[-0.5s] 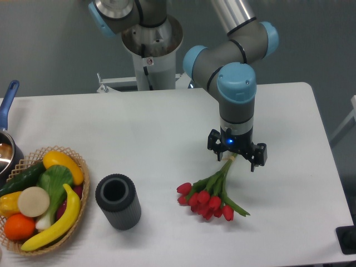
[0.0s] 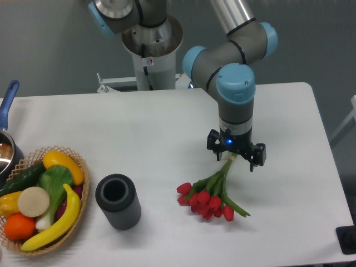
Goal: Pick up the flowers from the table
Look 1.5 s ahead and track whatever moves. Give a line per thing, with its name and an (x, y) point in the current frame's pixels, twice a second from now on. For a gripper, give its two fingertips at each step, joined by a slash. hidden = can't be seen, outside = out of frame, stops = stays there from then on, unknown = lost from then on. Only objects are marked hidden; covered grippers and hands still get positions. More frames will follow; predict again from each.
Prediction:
gripper: (252, 168)/(222, 159) (244, 167)/(215, 157) (234, 176)/(207, 165) (223, 182)/(213, 177)

